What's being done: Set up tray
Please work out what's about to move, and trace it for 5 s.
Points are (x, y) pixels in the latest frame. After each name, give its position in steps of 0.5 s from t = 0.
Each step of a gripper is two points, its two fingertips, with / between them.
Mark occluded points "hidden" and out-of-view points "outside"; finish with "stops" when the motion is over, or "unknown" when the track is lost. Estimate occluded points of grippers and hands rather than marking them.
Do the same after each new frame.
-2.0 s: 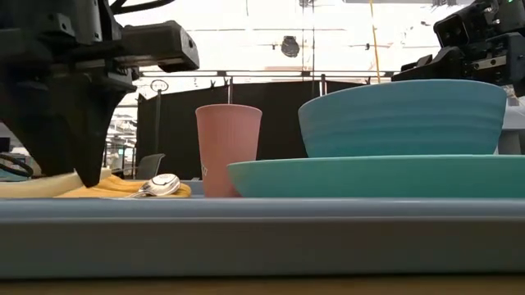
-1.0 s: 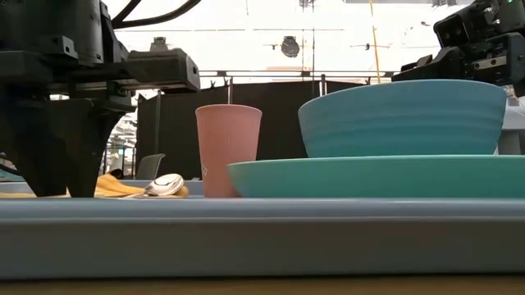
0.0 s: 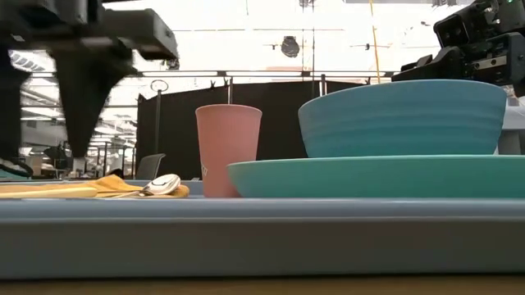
orange-handled fork: hidden hidden hidden hidden hidden hidden hidden (148, 129) (144, 109) (125, 112) (85, 144)
pink cup: (228, 152) (228, 152) (228, 152) (228, 152) (228, 152) (228, 152) (228, 152) (228, 152) (228, 152) (232, 152) (239, 152)
robot's left gripper: (7, 157)/(73, 157) (99, 77)/(123, 74) (124, 97)/(128, 103) (124, 151)/(133, 152) (149, 181)/(156, 181) (157, 197)/(163, 199) (157, 199)/(157, 199) (167, 150)/(167, 150) (148, 103)/(149, 103) (162, 129)/(164, 128) (112, 145)/(114, 144)
robot's right gripper: (392, 76)/(392, 76) (392, 76)/(392, 76) (392, 76)/(392, 76) (391, 80)/(391, 80) (391, 81)/(391, 81) (391, 82)/(391, 82) (391, 83)/(391, 83) (391, 83)/(391, 83) (392, 86)/(392, 86) stops

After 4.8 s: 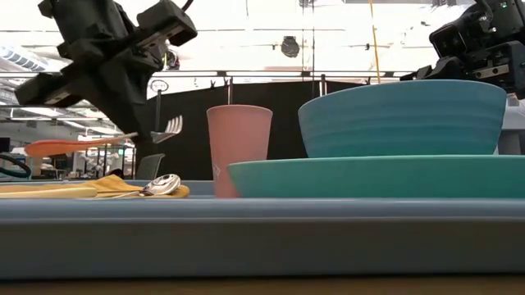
orange-handled fork: (102, 141) (59, 147) (49, 178) (52, 188) stops
robot's left gripper: (144, 139)/(145, 138) (99, 151)/(101, 151) (73, 177)/(74, 177) (60, 198)/(72, 197) (47, 195)/(74, 192) (155, 105)/(167, 98) (165, 98)/(165, 98) stops
robot's right gripper: (393, 90)/(393, 90) (393, 90)/(393, 90) (393, 90)/(393, 90) (393, 89)/(393, 89) (393, 89)/(393, 89) (392, 83)/(392, 83) (357, 71)/(357, 71) (312, 107)/(312, 107) (288, 130)/(288, 130) (272, 137)/(272, 137) (267, 132)/(267, 132)

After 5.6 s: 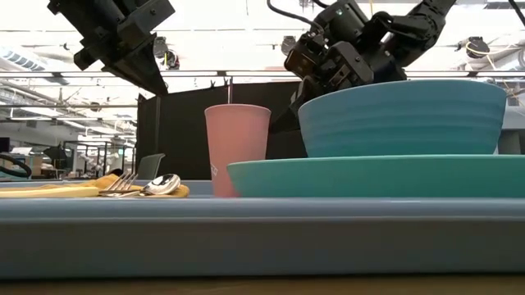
pink cup: (237, 152) (236, 152) (234, 152) (234, 152) (234, 152) (234, 151) (235, 151) (228, 142) (219, 131) (209, 120) (203, 129)
blue bowl: (403, 128) (403, 128) (403, 128) (403, 128) (403, 128) (403, 128) (403, 128) (406, 128) (411, 127) (415, 127) (416, 127)
robot's right gripper: (268, 128)/(268, 128) (267, 123)/(267, 123) (272, 131)/(272, 131) (296, 96)/(294, 97) (276, 70)/(255, 75) (245, 103)/(236, 101) (242, 124)/(233, 124) (235, 132)/(235, 132) (230, 93)/(229, 93) (226, 95)/(226, 95) (220, 108)/(220, 108)

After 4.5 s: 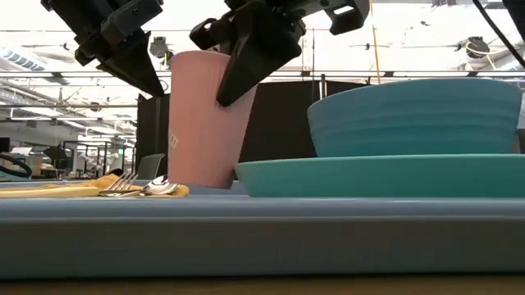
pink cup: (209, 120) (203, 129) (196, 132) stops
robot's left gripper: (161, 95)/(163, 95) (161, 96)/(162, 96) (161, 96)/(163, 96) (161, 96)/(162, 96) (164, 85)/(165, 85) outside outside outside (144, 42)/(144, 42) (145, 61)/(145, 61) (141, 80)/(141, 80)
robot's right gripper: (226, 95)/(226, 95) (220, 108)/(220, 108) (231, 105)/(215, 109) (236, 91)/(213, 96) (230, 0)/(212, 2) outside outside (420, 2)/(420, 2) (409, 33)/(409, 33) (399, 58)/(399, 58) (393, 90)/(393, 90)

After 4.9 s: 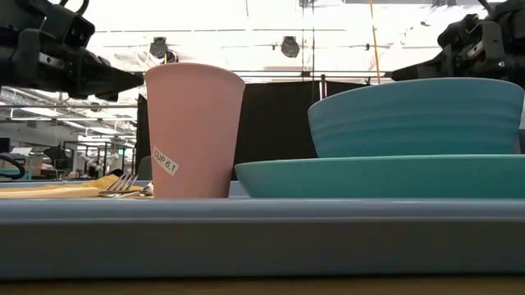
robot's left gripper: (143, 76)/(143, 76) (139, 68)/(139, 68) (127, 61)/(127, 61) stops
robot's right gripper: (393, 89)/(393, 89) (392, 82)/(392, 82) (392, 79)/(392, 79) (394, 68)/(394, 68) stops

